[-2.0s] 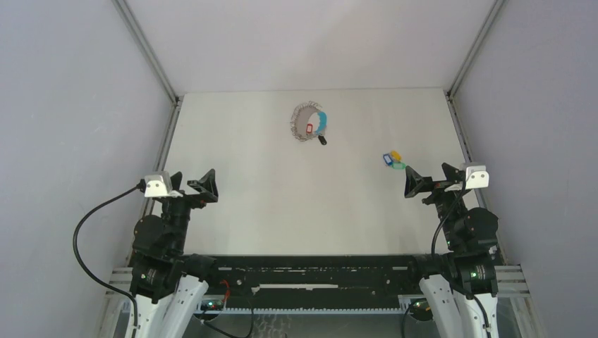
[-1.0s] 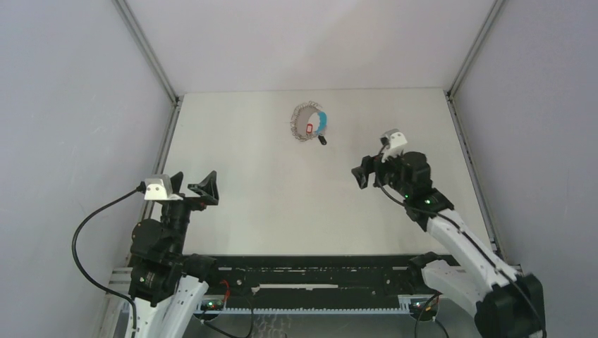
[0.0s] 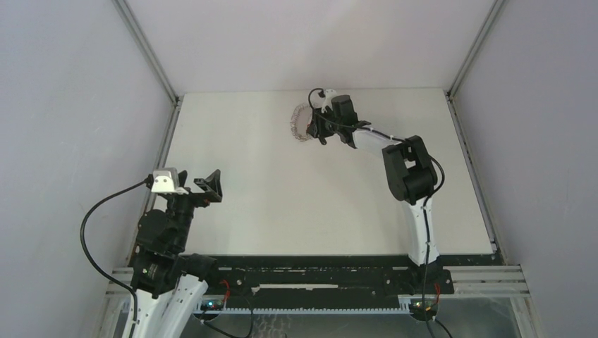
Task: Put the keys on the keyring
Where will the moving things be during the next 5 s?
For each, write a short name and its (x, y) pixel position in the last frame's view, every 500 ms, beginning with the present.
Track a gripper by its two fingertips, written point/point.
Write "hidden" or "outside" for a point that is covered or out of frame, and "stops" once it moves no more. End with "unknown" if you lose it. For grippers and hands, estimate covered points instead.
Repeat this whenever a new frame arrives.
metal keyring with blue handle and tags: (309, 121) (309, 121) (309, 121) (309, 121) (309, 121) (310, 124) (313, 142) (316, 180) (317, 184) stops
robot's left gripper: (188, 170)/(218, 169) (189, 170)/(218, 169) (189, 170)/(218, 169) (189, 170)/(218, 169) (189, 170)/(218, 169) (189, 171)/(219, 170) (195, 171)/(224, 171) (241, 189)/(260, 185) (266, 197)/(278, 187) (290, 204)/(298, 192) (306, 198)/(309, 188)
robot's right gripper: (307, 131)/(314, 129) (306, 138)/(312, 137) (307, 137)/(313, 137) (310, 132)/(317, 132) (308, 135)/(314, 135) (310, 137)/(311, 137) (318, 159)/(318, 159) (320, 202)/(321, 202) (319, 198)/(319, 197) (320, 202)/(321, 202) (320, 203)/(320, 202)

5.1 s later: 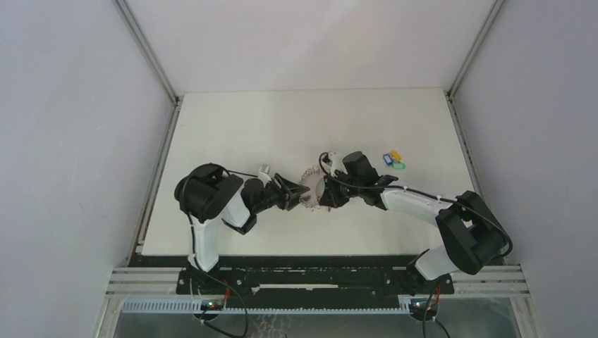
metal keyring with blue handle and tags: (317, 187) (318, 184) (310, 170) (303, 167) (306, 165) (311, 162) (311, 160) (311, 160) (314, 158) (318, 149) (318, 148)
robot's left gripper: (307, 195)/(310, 188) (308, 185)/(309, 183) (299, 170)/(301, 170) (290, 162)/(293, 163) (292, 161)/(293, 162) (295, 159)/(296, 160) (293, 156)/(294, 157) (294, 158)/(294, 159) (275, 161)/(284, 168) (281, 184)/(291, 193) (286, 182)/(292, 186)
robot's right gripper: (319, 203)/(320, 203) (319, 199)/(322, 198) (337, 188)/(350, 183) (331, 184)/(341, 176) (320, 181)/(327, 173) (316, 180)/(317, 173) (316, 173)/(316, 170) (315, 173)/(315, 172) (319, 171)/(319, 170) (321, 162)/(321, 161) (322, 162)/(322, 162)

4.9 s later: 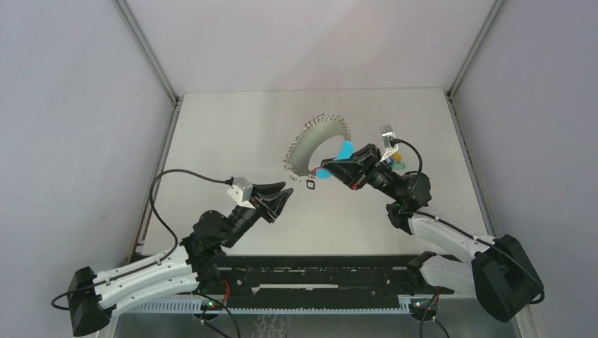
metal keyring with blue handle and tags: (318, 148) (320, 150) (320, 153) (320, 154) (319, 155) (319, 155) (319, 156) (318, 158) (318, 161) stops
robot's right gripper: (322, 161)/(322, 161) (322, 164)/(322, 163) (322, 166)/(322, 166) (322, 168)/(322, 167) (322, 168)/(322, 167) (322, 168)/(323, 167) (321, 170)/(321, 169) (320, 170)/(320, 169) (320, 172)/(320, 171) (321, 175)/(321, 175) (323, 176)/(323, 176)

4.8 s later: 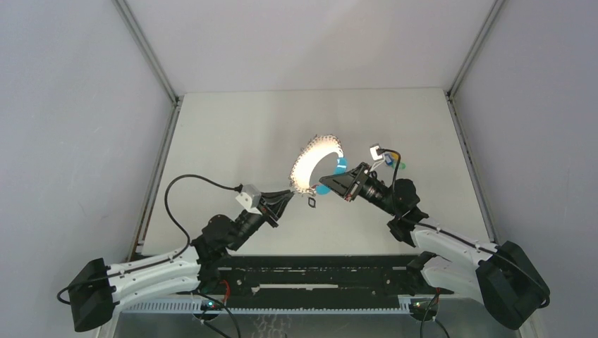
metal keyring with blue handle and tags: (318, 165) (320, 163) (320, 162) (320, 165) (320, 165) (320, 165) (320, 166) (318, 167) (318, 173) (319, 184) (314, 190)
robot's left gripper: (291, 190)/(292, 191) (290, 198)/(295, 203) (291, 196)/(297, 203) (296, 196)/(300, 201) (298, 191)/(302, 196) (294, 187)/(298, 191) (292, 186)/(296, 190) (296, 190)/(299, 193) (298, 190)/(298, 190) (297, 198)/(297, 198) (290, 200)/(290, 200)
robot's right gripper: (321, 177)/(322, 177) (323, 174)/(324, 174) (322, 175)/(322, 175) (322, 178)/(322, 178) (322, 179)/(322, 178) (322, 179)/(322, 178) (322, 179)/(322, 179) (321, 180)/(321, 179) (321, 180)/(321, 180) (319, 188)/(324, 187) (324, 207)/(334, 202)

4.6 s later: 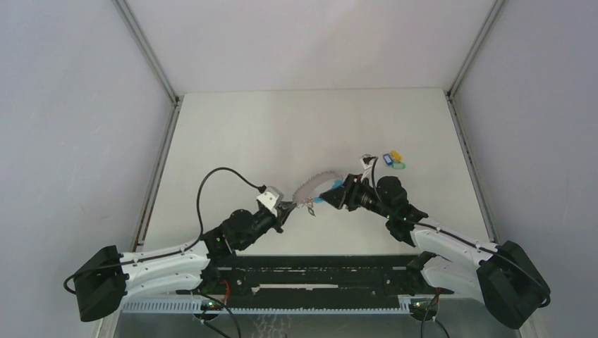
metal keyring with blue handle and tags: (320, 188) (311, 191) (303, 195) stops
robot's left gripper: (295, 202)/(295, 202) (288, 198)/(288, 198) (293, 185)/(293, 185) (302, 189)/(302, 189) (304, 187)/(304, 187) (305, 188)/(305, 188) (295, 181)/(303, 191) (295, 187)/(300, 195) (302, 185)/(305, 193) (305, 187)/(307, 192) (308, 193)/(308, 193)
robot's right gripper: (321, 194)/(329, 193) (325, 210)/(335, 201) (321, 195)/(325, 180) (308, 185)/(308, 180) (306, 190)/(306, 188) stops

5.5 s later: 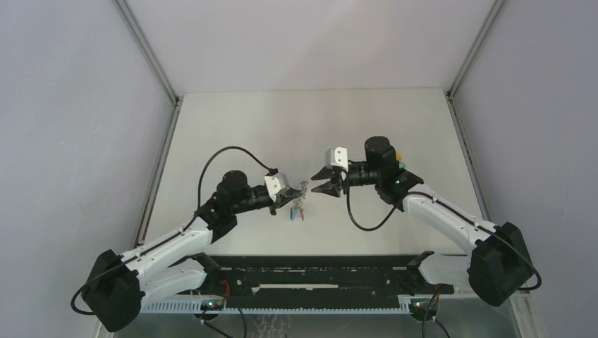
robot's left gripper: (302, 193)/(302, 193) (302, 192)/(302, 192) (302, 192)/(302, 192) (303, 193)/(303, 193) (302, 193)/(302, 193) (302, 192)/(302, 192) (302, 191)/(303, 193) (301, 187)/(303, 192) (291, 183)/(295, 190) (290, 179)/(295, 187) (293, 188)/(297, 195)
robot's right gripper: (311, 189)/(310, 180) (305, 193)/(305, 187) stops

